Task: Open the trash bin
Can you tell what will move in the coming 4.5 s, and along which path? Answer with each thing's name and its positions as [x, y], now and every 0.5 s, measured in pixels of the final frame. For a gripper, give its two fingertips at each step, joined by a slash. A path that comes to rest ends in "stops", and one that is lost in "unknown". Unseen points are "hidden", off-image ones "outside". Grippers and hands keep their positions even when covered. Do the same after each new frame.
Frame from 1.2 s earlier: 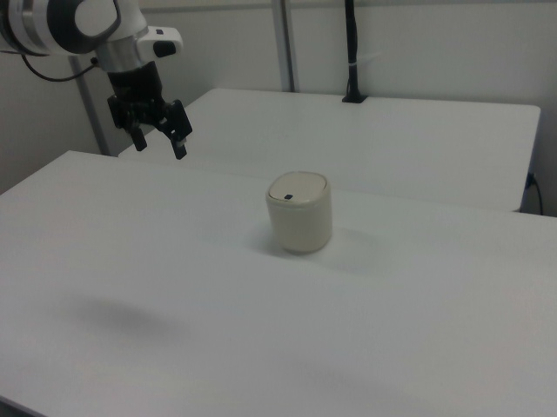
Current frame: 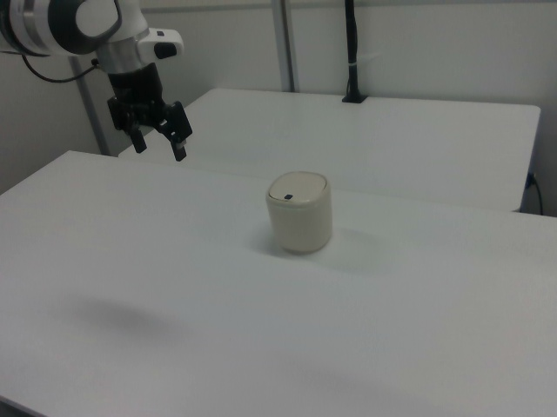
small cream trash bin: [299, 212] [299, 212] [299, 212] [299, 212] [299, 212] [299, 212] [300, 211] [300, 209] [301, 201] [301, 200]
gripper: [181, 158]/[145, 151] [191, 157]/[150, 155] [208, 156]/[196, 155] [250, 153]/[250, 152] [276, 171]/[275, 171] [289, 190]/[289, 190] [291, 190]/[290, 190] [288, 158]/[287, 157] [257, 140]/[256, 138] [190, 151]/[177, 136]

